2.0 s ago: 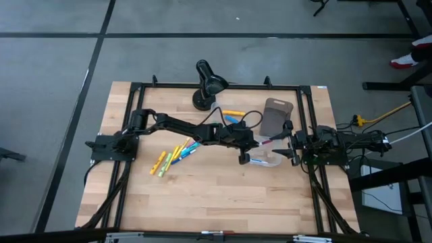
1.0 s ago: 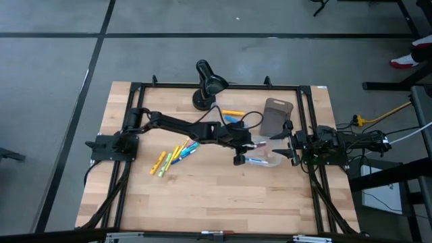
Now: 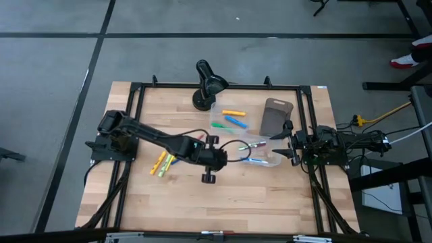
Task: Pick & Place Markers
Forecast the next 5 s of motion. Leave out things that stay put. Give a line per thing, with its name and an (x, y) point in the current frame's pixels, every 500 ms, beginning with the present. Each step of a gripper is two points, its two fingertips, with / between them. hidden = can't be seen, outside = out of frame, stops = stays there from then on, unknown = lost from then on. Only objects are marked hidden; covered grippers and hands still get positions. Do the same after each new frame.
blue and white pen: (184, 157) hidden hidden hidden hidden hidden hidden hidden (208, 158) (219, 157) (228, 153)
orange-yellow marker: (158, 163) (158, 163) (158, 163) (157, 162) (156, 162) (155, 161) (152, 160) (150, 160) (145, 158) stops
light green marker: (165, 165) (165, 165) (165, 165) (163, 164) (161, 163) (159, 163) stops
robot's left gripper: (221, 159)/(221, 162) (203, 156)/(204, 158) (185, 153)/(186, 156) (185, 156)/(185, 158) (184, 156)/(185, 159) (184, 157)/(184, 159) (186, 156)/(186, 157) (197, 157)/(197, 157) (209, 158)/(209, 159) (222, 157)/(222, 158) (229, 153)/(229, 153)

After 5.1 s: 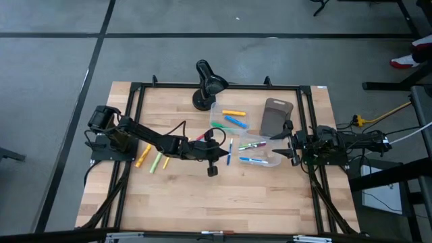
blue and white pen: (229, 152) (225, 151) (220, 149) (213, 147) (207, 144) (202, 141) (201, 140) (202, 140) (202, 141) (204, 142) (206, 144)
robot's left gripper: (229, 153)/(229, 153) (229, 154)/(229, 154) (229, 154)/(229, 154) (222, 148)/(224, 152) (214, 144)/(218, 149) (208, 144)/(211, 148) (207, 140)/(210, 144) (203, 142)/(206, 146) (202, 141)/(205, 144) stops

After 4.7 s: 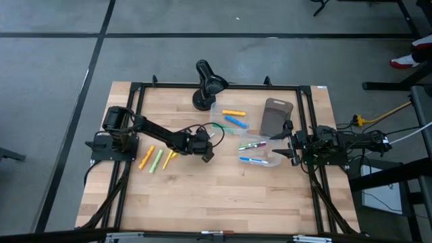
blue and white pen: (205, 142) (207, 145) (214, 146) (227, 145) (236, 142) (241, 141) (249, 141) (259, 144) (262, 147) (257, 154) (255, 159)
robot's left gripper: (202, 143)/(203, 145) (203, 145)/(204, 146) (211, 147)/(212, 148) (225, 146)/(226, 147) (235, 143)/(235, 145) (238, 140)/(239, 142) (250, 144)/(250, 145) (261, 144)/(261, 146) (260, 149)/(260, 151) (259, 148)/(259, 151) (256, 140)/(256, 145)

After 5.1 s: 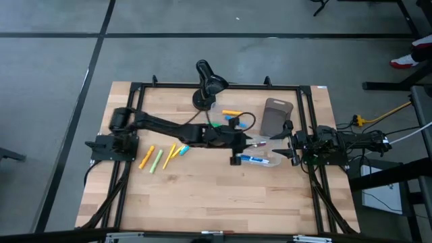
teal highlighter: (189, 146) hidden (190, 146) (191, 146) (192, 145) (195, 144) (201, 142) (221, 143) (233, 136) (234, 132) (234, 125)
red-capped white marker: hidden hidden (191, 140) (191, 141) (192, 142) (192, 143) (194, 141) hidden hidden (198, 151) (200, 154)
robot's left gripper: (252, 139)/(252, 144) (213, 152)/(214, 156) (194, 147)/(195, 152) (182, 145)/(186, 151) (186, 149)/(189, 154) (187, 150)/(188, 152) (198, 146)/(199, 148) (216, 146)/(217, 148) (230, 139)/(231, 142) (234, 134)/(235, 137) (232, 123)/(233, 125)

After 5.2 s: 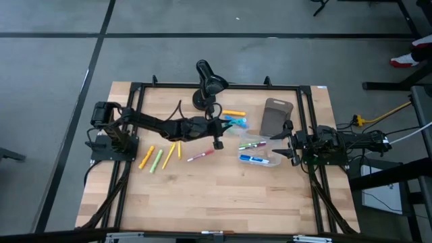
teal highlighter: (234, 122) (229, 122) (227, 118) (227, 116) (231, 118) (235, 118) (233, 116) (229, 114) (225, 116) hidden hidden
robot's left gripper: (231, 122)/(232, 124) (226, 122)/(226, 124) (224, 118)/(224, 120) (224, 116)/(224, 119) (225, 118)/(225, 120) (235, 116)/(235, 118) (231, 115)/(232, 118) (224, 113)/(225, 117) (224, 111)/(226, 118) (232, 124)/(232, 131) (222, 138)/(222, 144)

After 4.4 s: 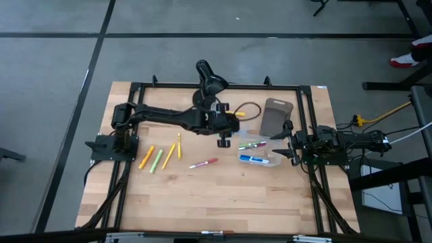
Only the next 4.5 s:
red-capped white marker: (203, 163) hidden hidden hidden hidden hidden hidden (186, 144) stops
robot's left gripper: (232, 120)/(232, 127) (225, 136)/(224, 142) (208, 151)/(209, 157) (203, 157)/(204, 162) (204, 156)/(206, 163) (195, 141)/(198, 149) (183, 138)/(187, 144) (182, 141)/(186, 146) (182, 136)/(185, 142) (181, 136)/(186, 143)

